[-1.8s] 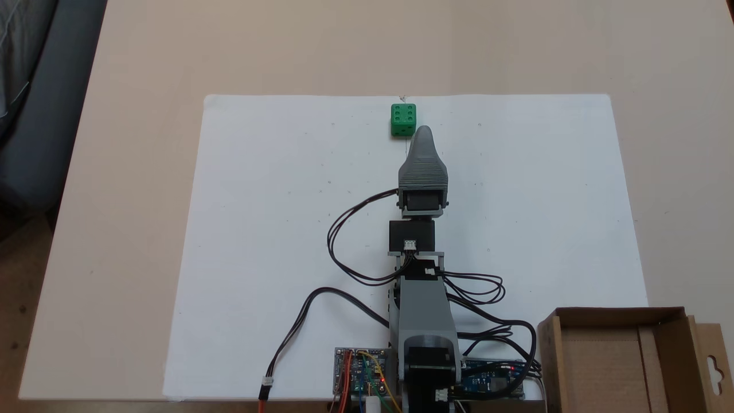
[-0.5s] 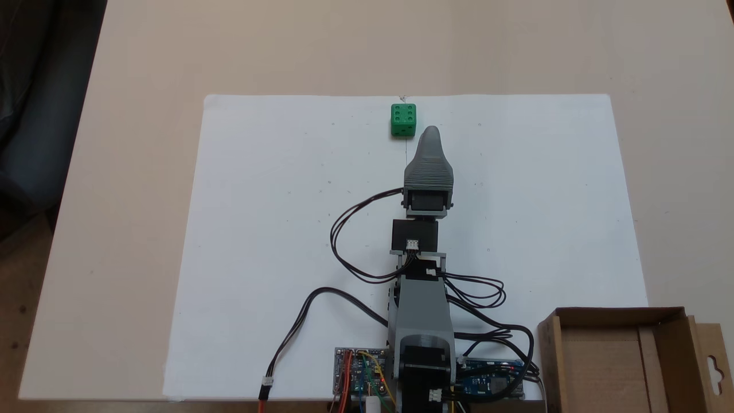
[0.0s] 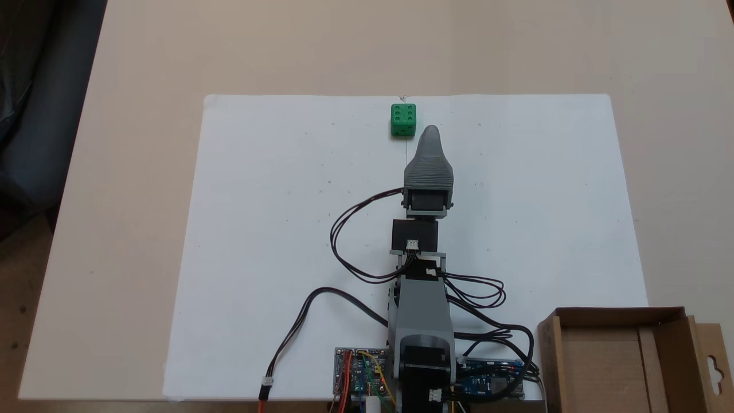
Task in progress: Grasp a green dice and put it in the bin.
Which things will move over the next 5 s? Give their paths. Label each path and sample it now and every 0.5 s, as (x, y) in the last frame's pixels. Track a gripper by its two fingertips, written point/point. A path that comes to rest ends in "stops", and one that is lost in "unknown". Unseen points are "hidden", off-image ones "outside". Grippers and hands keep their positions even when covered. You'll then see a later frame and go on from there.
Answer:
gripper: (432, 136)/(428, 130) (439, 59)/(434, 76) outside/(442, 15) outside (418, 10)/(417, 59) (401, 3)/(398, 50) (397, 18)/(393, 61) (396, 25)/(393, 67) (396, 35)/(392, 75) stops

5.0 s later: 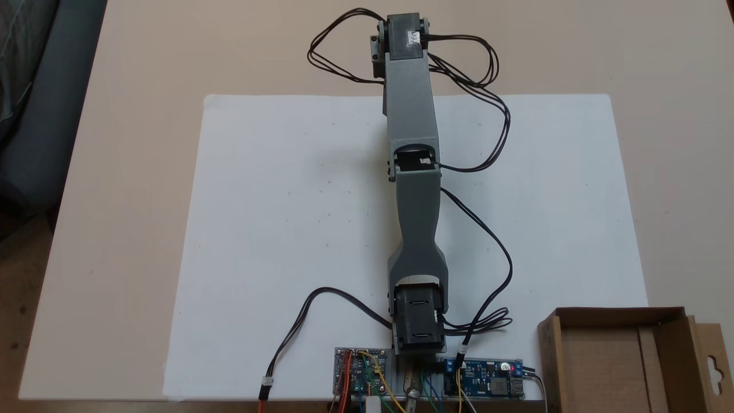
gripper: (396, 34)/(392, 72) (400, 37)/(396, 75) (399, 41)/(395, 78) (399, 51)/(395, 86) (398, 59)/(394, 93) (401, 64)/(397, 97) (403, 64)/(399, 97) (402, 69)/(399, 97) (400, 79)/(398, 96) (402, 80)/(399, 97) (414, 67)/(411, 85)

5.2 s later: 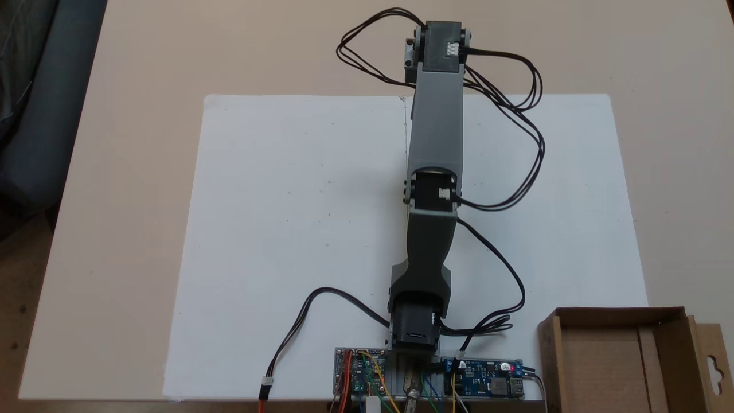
gripper: (433, 54)/(428, 74) (474, 50)/(465, 71) (613, 113)/(594, 131) (712, 245)/(684, 256) (727, 340)/(698, 349) (727, 335)/(672, 350) (725, 309)/(674, 328) (683, 138)/(637, 173) (520, 26)/(503, 75) (448, 9)/(443, 56) outside/(434, 24)

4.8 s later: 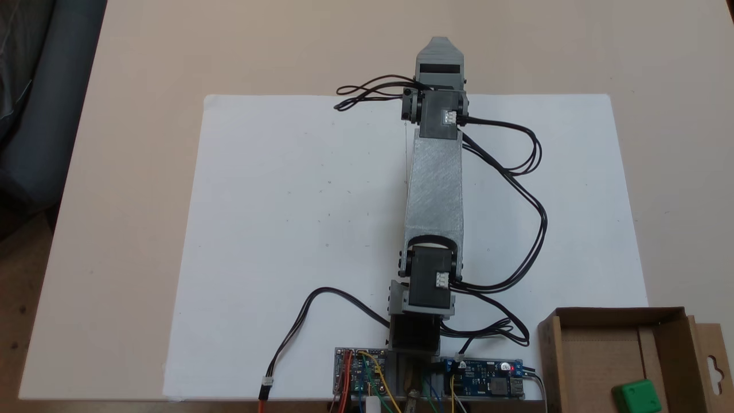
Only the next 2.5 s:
gripper: outside/(433, 42) outside/(435, 38) (427, 85)/(424, 117) (424, 120)/(421, 141) (429, 134)/(426, 131) (431, 139)/(429, 132)

